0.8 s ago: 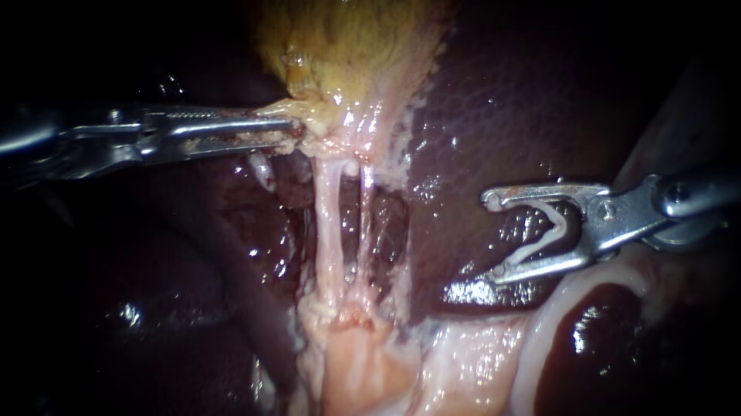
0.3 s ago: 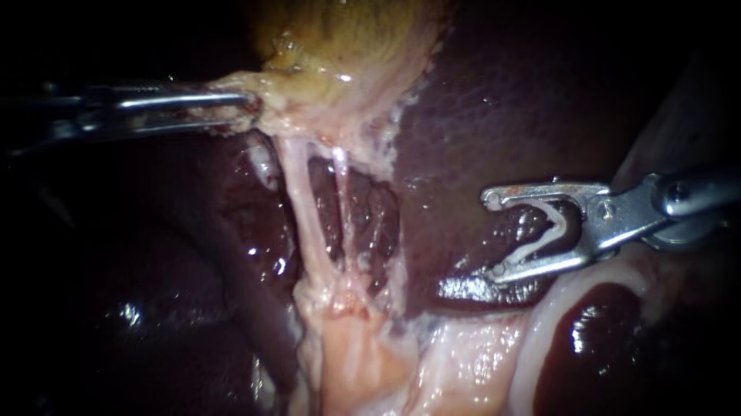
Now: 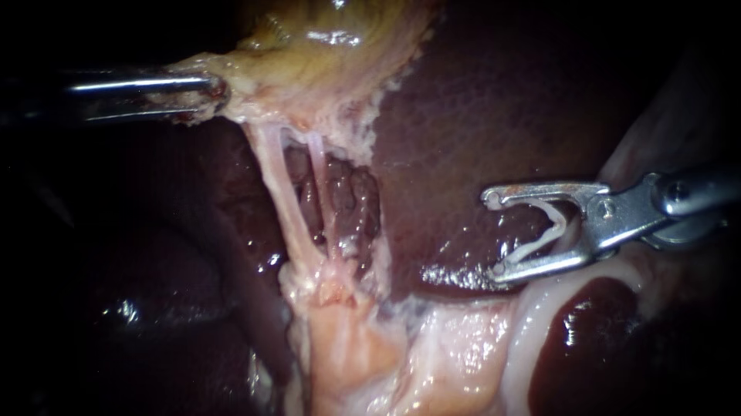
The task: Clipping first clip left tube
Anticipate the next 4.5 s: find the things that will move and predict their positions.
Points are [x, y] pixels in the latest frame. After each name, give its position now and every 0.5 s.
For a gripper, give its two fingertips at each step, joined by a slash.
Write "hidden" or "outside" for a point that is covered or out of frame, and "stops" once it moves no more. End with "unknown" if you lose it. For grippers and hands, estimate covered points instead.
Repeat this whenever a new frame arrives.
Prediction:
white surgical clip: [536, 233] [497, 251] [408, 254] [375, 260] [348, 261] [323, 259] [311, 272] [302, 289] [293, 305] [286, 313]
yellow-green gallbladder: [324, 55] [333, 58] [339, 60] [340, 61] [340, 61] [341, 62] [341, 64] [341, 66] stops
left gripper: [225, 86]/[219, 107] [242, 90]/[235, 111] [255, 90]/[248, 112] [259, 91]/[251, 113] [259, 92]/[252, 113] [261, 92]/[254, 113] [261, 95]/[254, 116] [260, 98]/[253, 119] stops
right gripper: [484, 196]/[491, 278] [441, 214]/[448, 299] [359, 222]/[352, 304] [332, 229]/[323, 307] [309, 229]/[303, 305] [284, 229]/[275, 300] [270, 244]/[262, 311] [258, 264]/[251, 326] [247, 283]/[241, 341] [241, 304]/[241, 320]

